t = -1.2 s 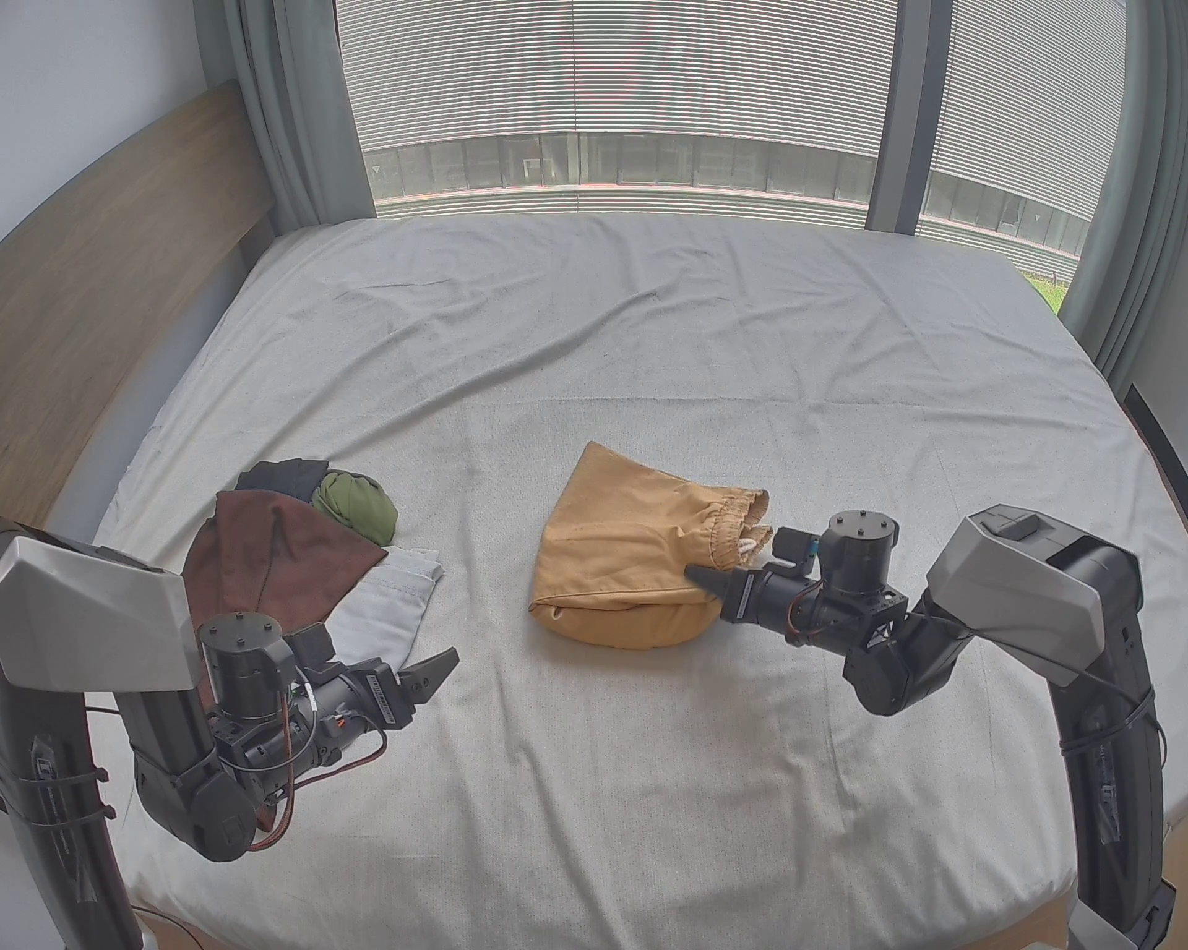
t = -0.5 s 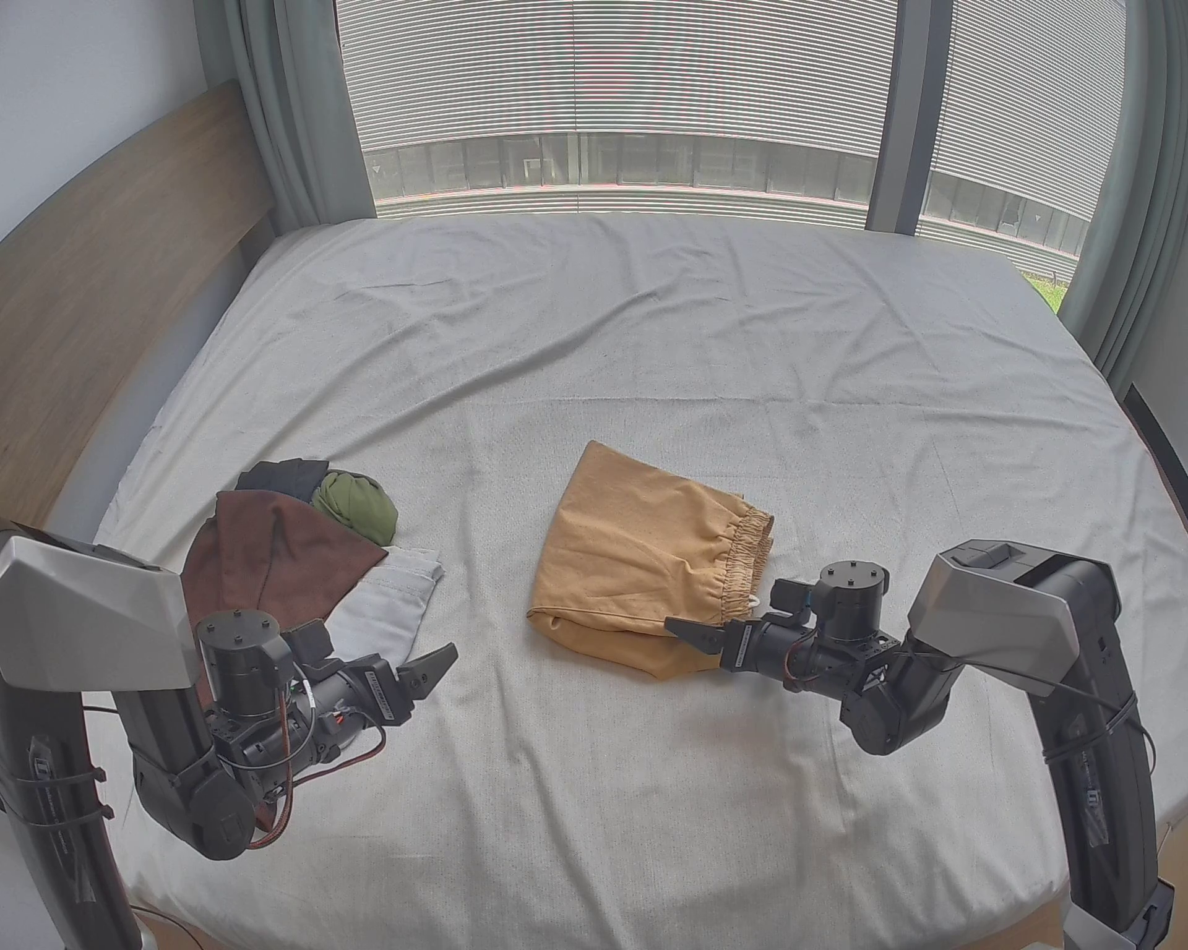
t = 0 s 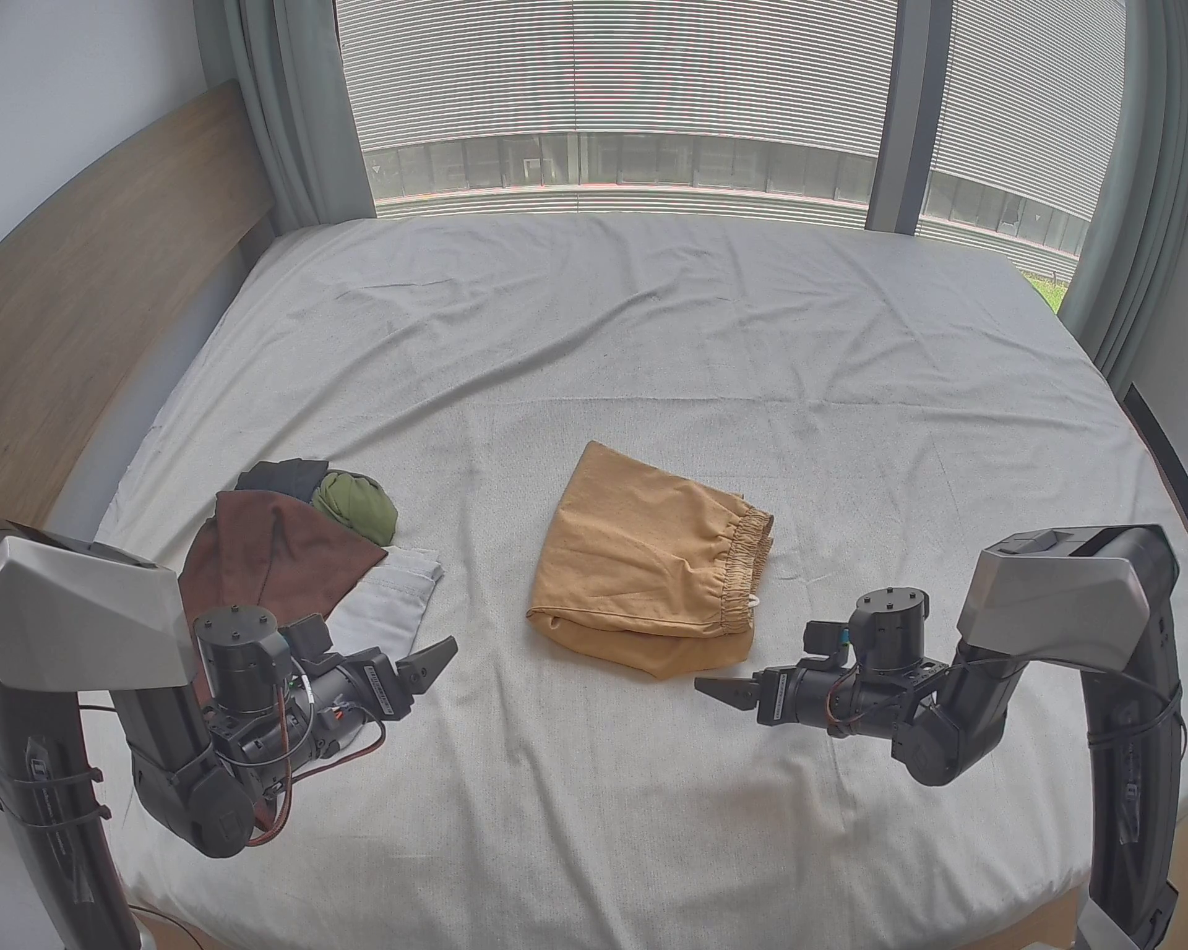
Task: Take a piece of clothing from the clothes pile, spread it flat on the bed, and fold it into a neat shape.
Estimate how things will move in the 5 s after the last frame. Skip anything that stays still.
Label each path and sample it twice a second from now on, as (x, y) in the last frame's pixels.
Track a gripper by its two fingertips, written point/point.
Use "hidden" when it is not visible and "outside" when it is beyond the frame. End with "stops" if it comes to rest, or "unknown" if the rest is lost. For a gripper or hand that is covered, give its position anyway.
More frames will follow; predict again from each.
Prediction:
robot's left gripper: (380, 649)/(451, 642) (378, 642)/(451, 635) (378, 641)/(450, 633) (377, 640)/(449, 633) (367, 600)/(441, 592) (274, 524)/(346, 523) (151, 589)/(214, 612) (80, 738)/(145, 788) (56, 784)/(141, 847) (42, 780)/(136, 843) (36, 781)/(124, 832)
robot's right gripper: (699, 675)/(755, 670) (704, 583)/(761, 583) (664, 562)/(721, 567) (662, 608)/(719, 610) (707, 543)/(768, 545) (951, 431)/(992, 436) (1133, 569)/(1149, 536) (1165, 734)/(1180, 660) (1139, 787)/outside (1122, 791)/(1184, 748) (1123, 790)/(1184, 748)

